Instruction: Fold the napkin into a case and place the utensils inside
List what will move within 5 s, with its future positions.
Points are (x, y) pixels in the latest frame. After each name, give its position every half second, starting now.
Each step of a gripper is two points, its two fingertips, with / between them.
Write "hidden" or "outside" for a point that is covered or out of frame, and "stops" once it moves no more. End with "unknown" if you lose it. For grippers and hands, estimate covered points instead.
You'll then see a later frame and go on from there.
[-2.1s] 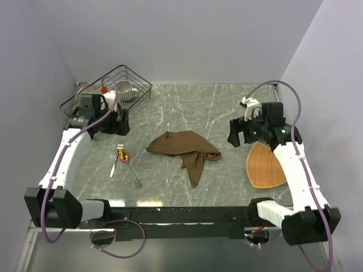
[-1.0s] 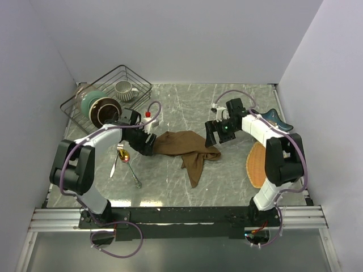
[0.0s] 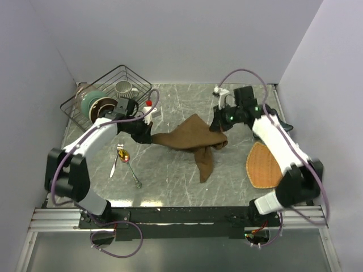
brown cloth napkin: (195, 142) (181, 165) (180, 165) (180, 165) (182, 164) (186, 129) (189, 107) (192, 123) (192, 137) (188, 142) (188, 142)
robot's left gripper: (151, 143)/(151, 143) (137, 156)/(137, 156) (140, 152)/(140, 152) (141, 152)/(141, 152) (142, 152)/(142, 152) (142, 111)/(142, 111) (128, 79)/(128, 79) (123, 79)/(123, 79) (144, 88)/(145, 88) (121, 96)/(133, 99) (142, 156)/(147, 160)
robot's right gripper: (210, 129)/(210, 129) (201, 153)/(212, 143) (201, 149)/(209, 142) (205, 152)/(212, 147) (208, 153)/(210, 153) (218, 118)/(218, 118) (255, 84)/(255, 84) (266, 91)/(266, 91) (236, 84)/(238, 84) (230, 108)/(247, 103) (230, 162)/(233, 160)

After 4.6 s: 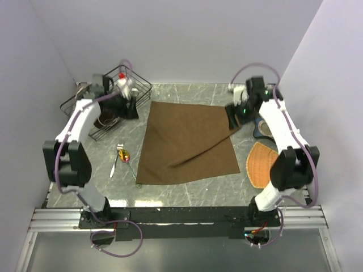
brown cloth napkin: (188, 142) (188, 142) (188, 143) (188, 143) (189, 147) (189, 149) stops
robot's left gripper: (130, 114)/(139, 118) (143, 156)/(147, 160) (142, 156)/(147, 159) (146, 142)/(151, 146) (147, 143)/(152, 146) (142, 144)/(150, 150) (139, 99)/(151, 104) (137, 93)/(150, 98) (132, 94)/(146, 97) (133, 97)/(146, 99) (126, 98)/(141, 100)
robot's right gripper: (231, 129)/(242, 124) (227, 164)/(230, 163) (229, 172)/(230, 171) (225, 156)/(226, 155) (229, 165)/(230, 164) (220, 163)/(225, 157) (230, 105)/(239, 103) (228, 105)/(235, 104) (226, 106)/(233, 105) (228, 109)/(229, 109) (215, 111)/(215, 111)

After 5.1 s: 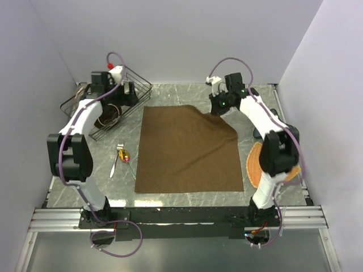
brown cloth napkin: (188, 151) (188, 157) (189, 162) (189, 162) (189, 162) (189, 162) (189, 162) (189, 163) (187, 147) stops
robot's left gripper: (123, 99)/(139, 101) (123, 112)/(136, 121) (134, 141)/(136, 148) (139, 153)/(139, 162) (139, 151)/(139, 158) (139, 153)/(139, 156) (139, 148)/(139, 148) (142, 167)/(142, 167) (143, 143)/(143, 143) (136, 144)/(136, 144) (137, 157)/(137, 157)
robot's right gripper: (213, 114)/(213, 114) (230, 154)/(230, 154) (230, 141)/(230, 141) (230, 143)/(230, 143) (230, 143)/(230, 143) (229, 144)/(229, 144) (232, 142)/(232, 142) (232, 161)/(232, 161) (230, 143)/(230, 143) (230, 142)/(230, 142) (229, 156)/(229, 156)

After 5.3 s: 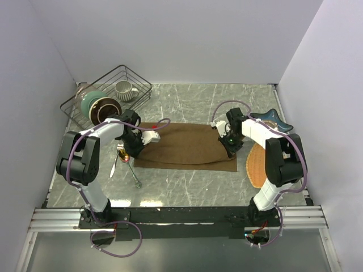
robot's left gripper: (137, 157)/(137, 157) (137, 156)/(137, 156) (137, 163)/(137, 163) (136, 162)/(136, 162) (135, 160)/(137, 166) (139, 146)/(145, 153) (135, 93)/(151, 103) (172, 118)/(181, 116) (175, 125)/(183, 118) (162, 126)/(170, 118) (153, 123)/(162, 116)
robot's right gripper: (230, 156)/(230, 156) (232, 155)/(232, 155) (232, 158)/(232, 158) (233, 158)/(233, 158) (229, 163)/(235, 157) (224, 156)/(230, 152) (217, 101)/(234, 96) (188, 119)/(199, 122) (183, 125)/(192, 132) (188, 127)/(196, 133) (187, 128)/(196, 133)

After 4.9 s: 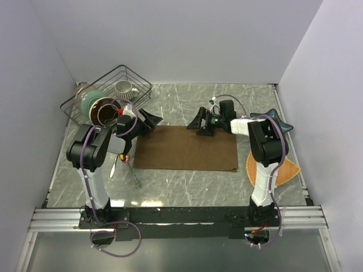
robot's left gripper: (154, 126)/(162, 118) (146, 109)/(157, 110) (151, 128)/(151, 128) (149, 128)/(149, 128) (147, 129)/(147, 129) (144, 128)/(144, 128) (144, 128)/(144, 128) (144, 128)/(144, 128) (144, 128)/(144, 128) (143, 128)/(144, 128) (144, 122)/(144, 122)
robot's right gripper: (188, 128)/(197, 133) (173, 120)/(181, 125) (162, 118)/(169, 125) (161, 120)/(168, 127) (178, 119)/(185, 127) (196, 118)/(202, 126) (203, 122)/(212, 128) (210, 123)/(221, 130) (218, 124)/(230, 130) (221, 125)/(233, 131) (217, 127)/(223, 129)

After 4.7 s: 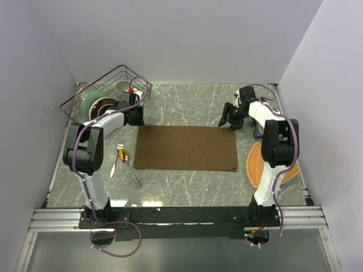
robot's right gripper: (219, 126)/(228, 129) (218, 128)/(224, 130) (221, 133)/(226, 133) (218, 127)/(230, 129) (224, 141)/(236, 143) (227, 146)/(235, 148) (227, 148)/(236, 150) (227, 147)/(237, 149) (229, 149)/(237, 151) (231, 150)/(231, 150) (223, 140)/(223, 140)

